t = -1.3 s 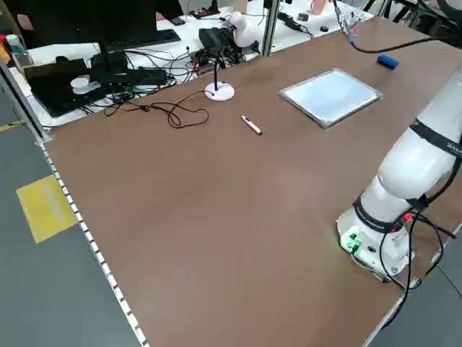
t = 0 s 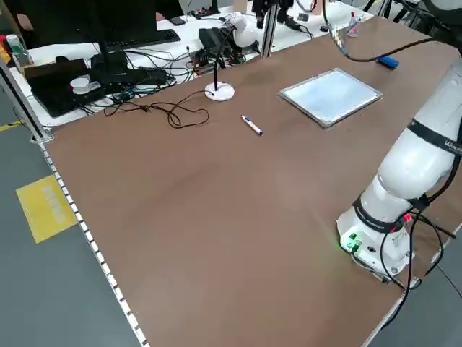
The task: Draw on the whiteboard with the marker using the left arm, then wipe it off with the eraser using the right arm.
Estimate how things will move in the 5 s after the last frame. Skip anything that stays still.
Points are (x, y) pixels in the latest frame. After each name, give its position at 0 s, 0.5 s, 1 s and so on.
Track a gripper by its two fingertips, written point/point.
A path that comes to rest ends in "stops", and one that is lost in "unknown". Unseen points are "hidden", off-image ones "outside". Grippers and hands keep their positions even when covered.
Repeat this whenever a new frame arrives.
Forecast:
white marker with blue ends: (252, 125) (252, 125) (252, 125) (252, 125) (252, 125) (252, 125) (252, 125) (252, 125) (251, 125) (258, 116) (271, 103)
left gripper: (260, 27)/(282, 20) (256, 56)/(276, 49) (253, 86)/(271, 78) (249, 115)/(266, 107) (249, 123)/(263, 116) (250, 128)/(261, 122) (251, 130)/(260, 124) (252, 131)/(259, 126) (253, 130)/(257, 127) (261, 120)/(264, 117) (273, 106)/(276, 104)

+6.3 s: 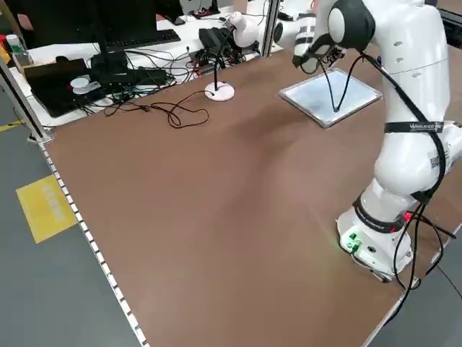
left gripper: (334, 59)/(337, 57) (339, 68)/(341, 67) (344, 74)/(347, 72) (346, 77)/(349, 75) (346, 78)/(349, 77) (346, 79)/(349, 77) (346, 79)/(349, 77) (341, 79)/(344, 77) (338, 78)/(341, 77) stops

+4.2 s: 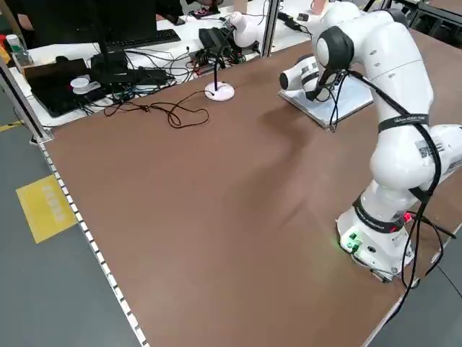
white marker with blue ends: hidden hidden hidden hidden (328, 77) (322, 69) (316, 61) (298, 69) (277, 80) (265, 92) (260, 104)
left gripper: (337, 78)/(340, 77) (338, 79)/(341, 78) (336, 80)/(339, 78) (333, 80)/(335, 78) (328, 77)/(332, 74) (323, 69)/(327, 67) (318, 62)/(321, 60) (300, 70)/(304, 68) (280, 83)/(283, 79) (268, 96)/(271, 92) (263, 109)/(266, 105)

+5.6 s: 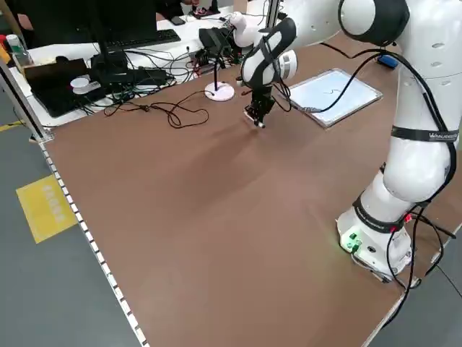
blue eraser: (388, 61) (388, 61) (388, 61) (388, 61) (388, 61) (388, 61) (388, 61) (388, 61) (388, 61) (382, 59) (375, 56)
left gripper: (256, 125)/(261, 121) (253, 125)/(262, 120) (250, 126)/(263, 119) (247, 118)/(264, 111) (246, 82)/(265, 76) (244, 45)/(265, 41) (243, 23)/(266, 20) outside outside outside (250, 1)/(259, 6)
right gripper: outside outside outside outside outside outside (385, 58)/(392, 54) (385, 59)/(390, 55) (384, 60)/(389, 56) (378, 57)/(383, 54) (370, 53)/(376, 50)

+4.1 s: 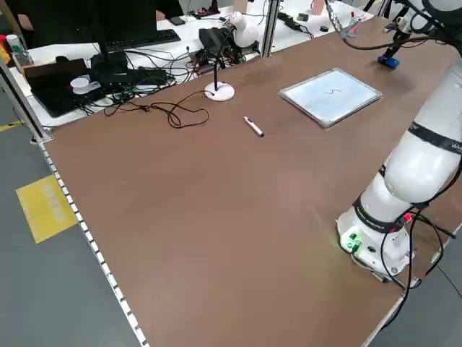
blue eraser: (388, 61) (381, 58) (373, 55) (363, 61) (352, 69) (346, 81) (346, 87) (346, 90) (341, 91) (336, 92) (330, 93)
left gripper: outside outside (250, 1)/(259, 6) (250, 1)/(259, 6) (250, 1)/(259, 6) (250, 2)/(260, 8) (251, 3)/(261, 9) (251, 3)/(261, 9) (252, 6)/(266, 8) (253, 9)/(272, 7) (254, 12)/(278, 6)
right gripper: (384, 60)/(389, 56) (377, 56)/(382, 53) (369, 53)/(375, 50) (358, 59)/(365, 56) (347, 67)/(354, 64) (342, 79)/(349, 76) (341, 85)/(348, 82) (341, 88)/(348, 85) (337, 89)/(343, 86) (331, 90)/(338, 87) (326, 90)/(332, 87)

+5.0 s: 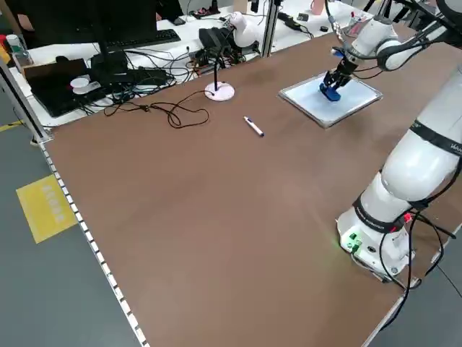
blue eraser: (330, 93) (330, 87) (330, 82) (336, 73) (341, 72) (341, 81) (339, 83) (337, 84) (334, 88) (331, 92) (328, 96)
right gripper: (326, 90)/(332, 87) (326, 85)/(332, 82) (326, 79)/(333, 76) (332, 70)/(338, 67) (337, 69)/(343, 67) (336, 79)/(342, 76) (334, 80)/(341, 78) (332, 82)/(339, 79) (330, 86)/(336, 83) (327, 89)/(333, 86) (324, 93)/(331, 90)

